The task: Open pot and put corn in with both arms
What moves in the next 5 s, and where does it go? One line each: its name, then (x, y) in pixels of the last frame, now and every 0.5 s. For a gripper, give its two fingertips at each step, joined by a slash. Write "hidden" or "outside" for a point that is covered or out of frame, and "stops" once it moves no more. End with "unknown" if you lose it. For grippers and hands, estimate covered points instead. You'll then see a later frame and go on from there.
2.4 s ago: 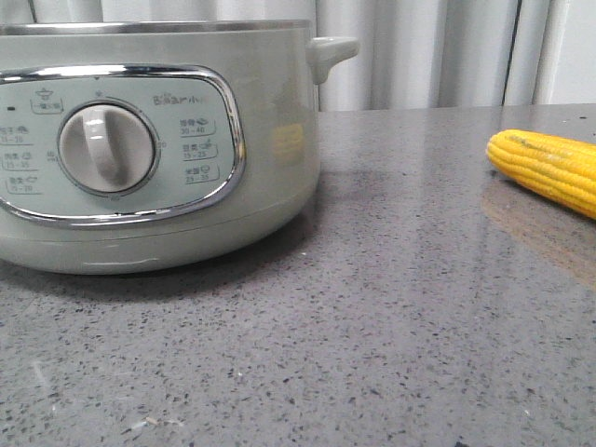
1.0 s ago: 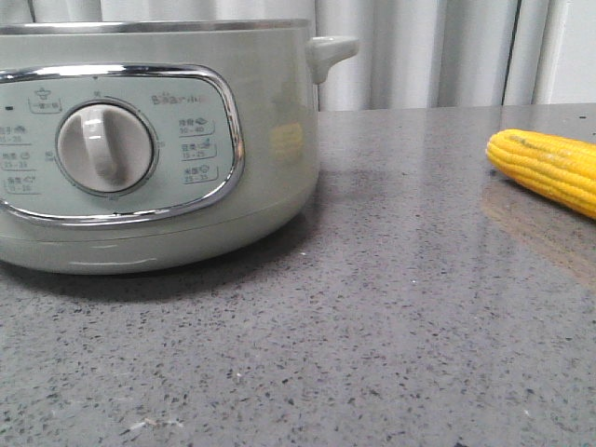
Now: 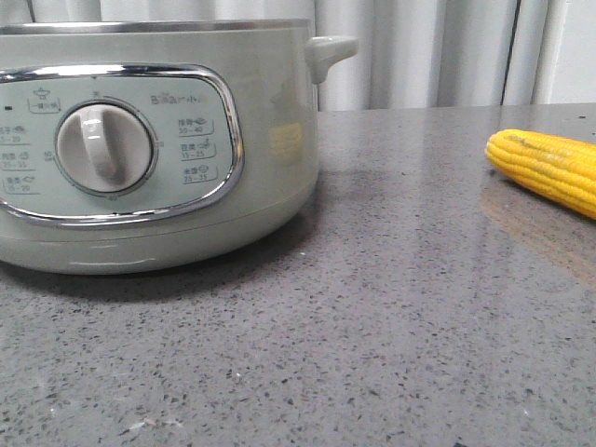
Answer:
yellow corn cob: (551, 170) (551, 170) (551, 170) (551, 170) (552, 170) (553, 170) hidden (175, 13) hidden hidden hidden
right gripper: outside outside outside outside (560, 186)/(594, 168) (567, 198)/(594, 179) outside (147, 28)/(222, 20) outside outside outside

